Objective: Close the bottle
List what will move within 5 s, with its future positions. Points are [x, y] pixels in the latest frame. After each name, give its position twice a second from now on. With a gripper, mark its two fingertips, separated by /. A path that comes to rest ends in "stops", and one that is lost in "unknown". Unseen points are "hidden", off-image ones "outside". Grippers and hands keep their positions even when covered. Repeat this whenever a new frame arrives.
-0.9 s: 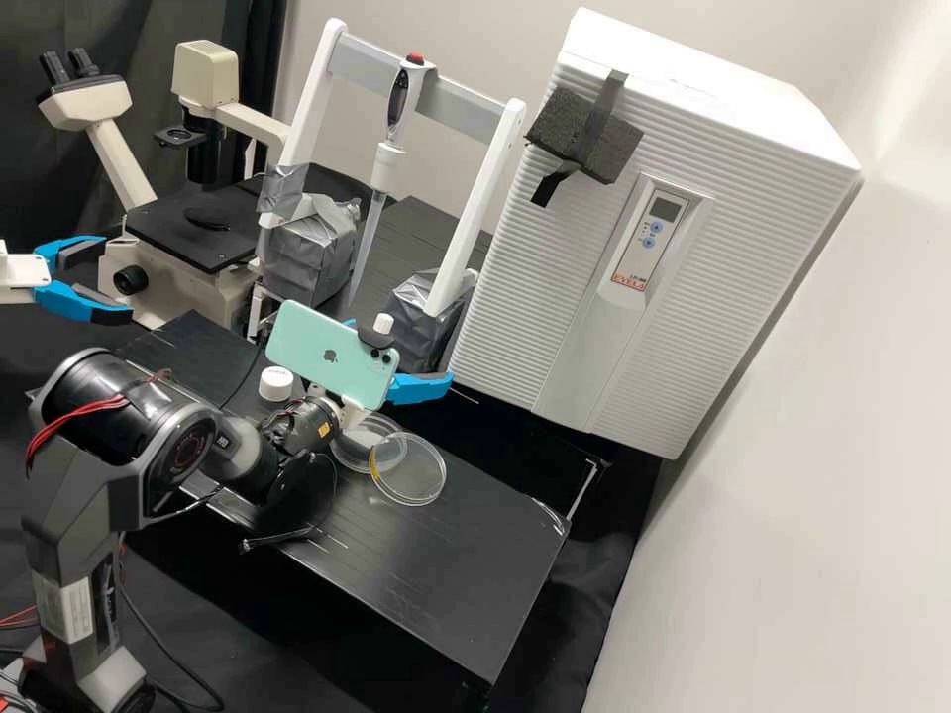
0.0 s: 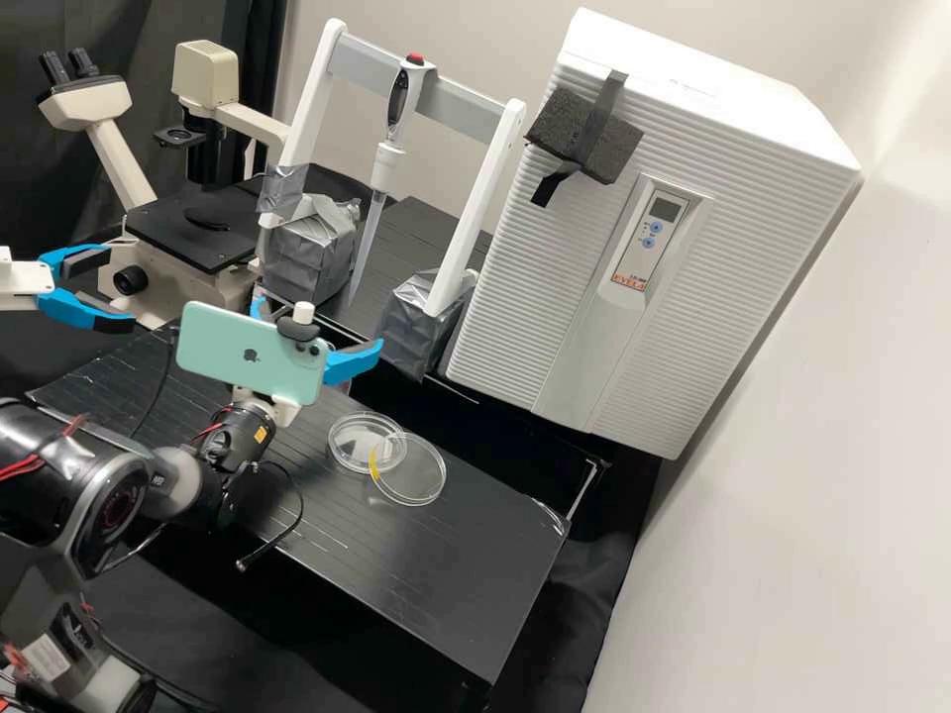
robot's right gripper: [380, 348]/[254, 304] [362, 369]/[233, 333] [353, 375]/[221, 348] [304, 360]/[274, 352] [303, 363]/[273, 356] [308, 363]/[278, 355] [309, 364]/[279, 355] [304, 364]/[274, 356] [304, 364]/[274, 356] [307, 347]/[277, 339] [314, 307]/[283, 300]

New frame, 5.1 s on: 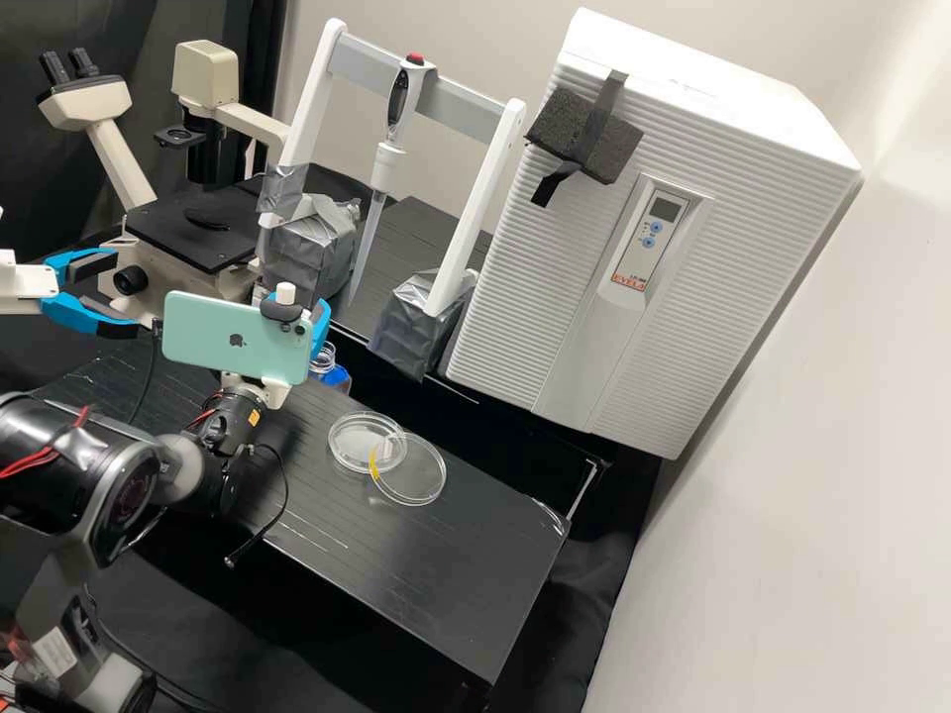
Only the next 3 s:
robot's right gripper: [318, 304]/[288, 296] [327, 302]/[299, 294] [333, 314]/[306, 307] [339, 316]/[311, 309] [351, 321]/[324, 313] [348, 320]/[321, 313] [344, 325]/[317, 318]

